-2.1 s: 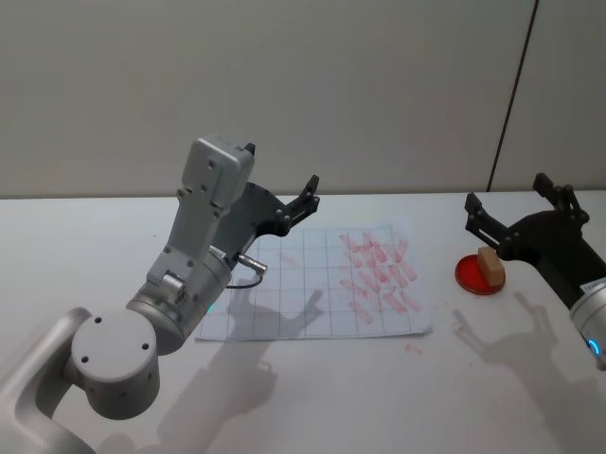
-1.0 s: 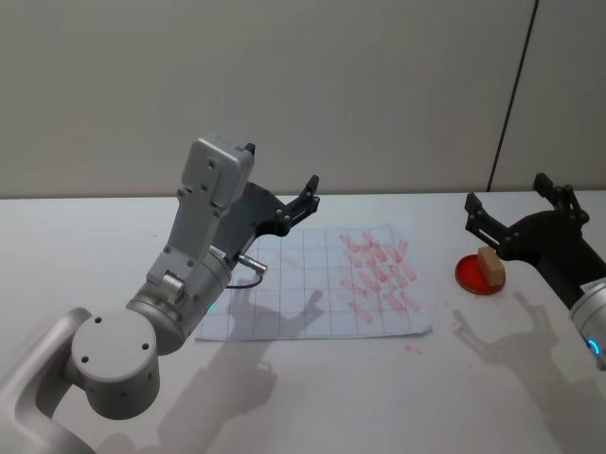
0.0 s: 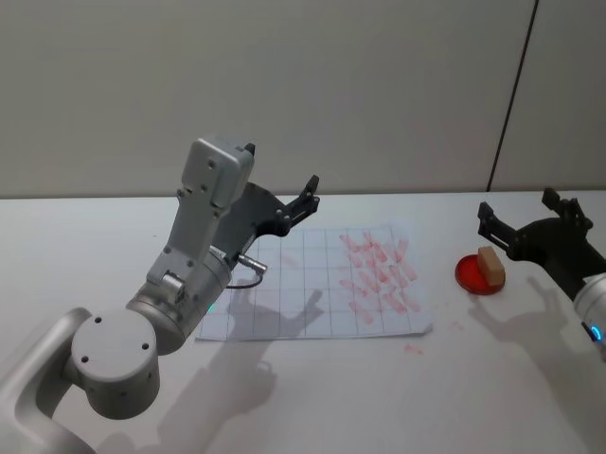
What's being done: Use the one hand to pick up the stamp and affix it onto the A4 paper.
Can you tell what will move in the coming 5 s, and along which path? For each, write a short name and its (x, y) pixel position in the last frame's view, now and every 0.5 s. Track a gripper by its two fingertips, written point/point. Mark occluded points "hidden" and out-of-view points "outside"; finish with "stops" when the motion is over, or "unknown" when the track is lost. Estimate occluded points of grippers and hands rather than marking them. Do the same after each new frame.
wooden block stamp: (490, 267) (490, 267) (490, 267) (490, 267) (490, 266) (492, 258) (491, 249) (488, 253) (484, 263) stops
robot's right gripper: (482, 211)/(542, 197) (477, 228)/(533, 217) (463, 247)/(518, 236) (465, 260)/(507, 250) (479, 265)/(497, 261) (485, 262)/(498, 259) (485, 245)/(497, 243) (482, 254)/(494, 252) (478, 264)/(490, 262) (476, 274)/(488, 272) (475, 276)/(487, 274)

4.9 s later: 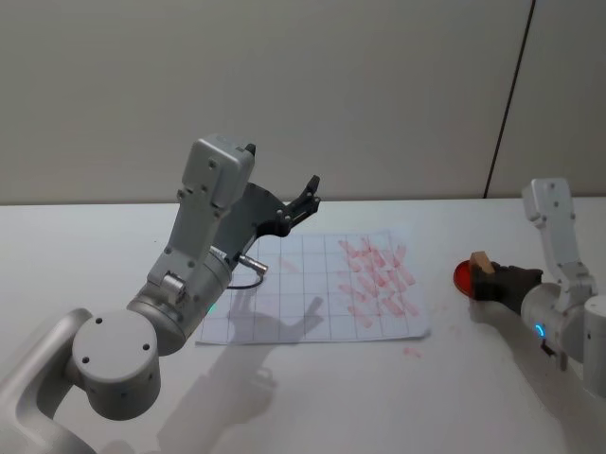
wooden block stamp: (481, 270) (479, 240) (443, 215) (401, 238) (383, 273) (379, 297) (378, 305) (376, 306) (370, 294) (387, 270) (403, 247)
round red ink pad: (478, 279) (475, 267) (474, 267) (473, 268) (473, 268) (473, 268) (472, 270) (470, 271) (472, 267) stops
white gridded A4 paper: (312, 284) (312, 278) (312, 279) (312, 279) (312, 279) (312, 279) (312, 283) (310, 285) (304, 273) stops
robot's right gripper: (475, 277)/(486, 275) (474, 248)/(487, 246) (437, 212)/(450, 208) (392, 242)/(404, 237) (376, 280)/(387, 275) (374, 306)/(385, 301) (374, 317)/(385, 311) (371, 320)/(382, 314) (365, 306)/(376, 301) (359, 289)/(370, 284) (373, 246)/(385, 241)

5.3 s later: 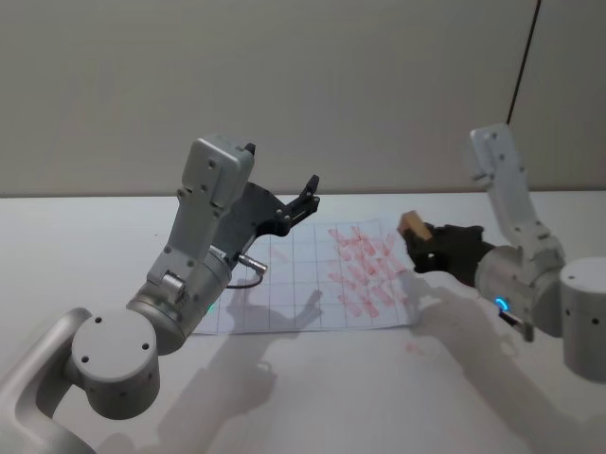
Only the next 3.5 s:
wooden block stamp: (414, 231) (444, 232) (467, 235) (469, 239) (473, 243) (475, 252) (475, 257) (476, 259)
robot's right gripper: (408, 237)/(421, 233) (461, 234)/(473, 231) (466, 239)/(478, 236) (461, 244)/(472, 241) (469, 247)/(481, 244) (469, 254)/(482, 251) (454, 251)/(491, 242) (454, 222)/(507, 206)

